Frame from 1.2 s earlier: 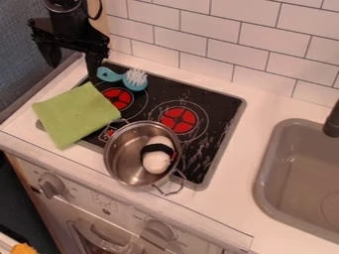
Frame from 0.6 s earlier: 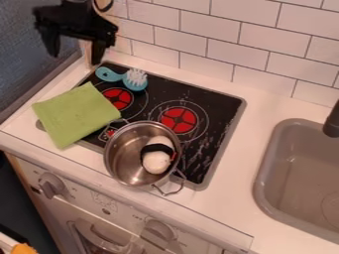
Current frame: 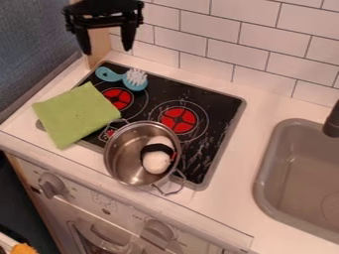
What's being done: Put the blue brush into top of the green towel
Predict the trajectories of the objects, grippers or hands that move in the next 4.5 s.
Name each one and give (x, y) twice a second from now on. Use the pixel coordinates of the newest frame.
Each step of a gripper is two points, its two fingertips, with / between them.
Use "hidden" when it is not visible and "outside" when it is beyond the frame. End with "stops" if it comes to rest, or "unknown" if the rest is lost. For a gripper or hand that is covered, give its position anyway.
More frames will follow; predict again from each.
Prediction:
blue brush: (124, 78) (124, 78) (124, 78) (124, 78) (124, 78) (125, 76) (126, 67) (123, 53) (88, 72) (67, 97)
black robot gripper: (88, 55)/(127, 51) (125, 56)/(155, 39) (135, 62)/(159, 42) (127, 78)/(151, 60) (127, 87)/(149, 72) (128, 89)/(149, 75) (128, 80)/(151, 69) (126, 69)/(150, 57) (88, 92)/(117, 78) (64, 116)/(95, 102)

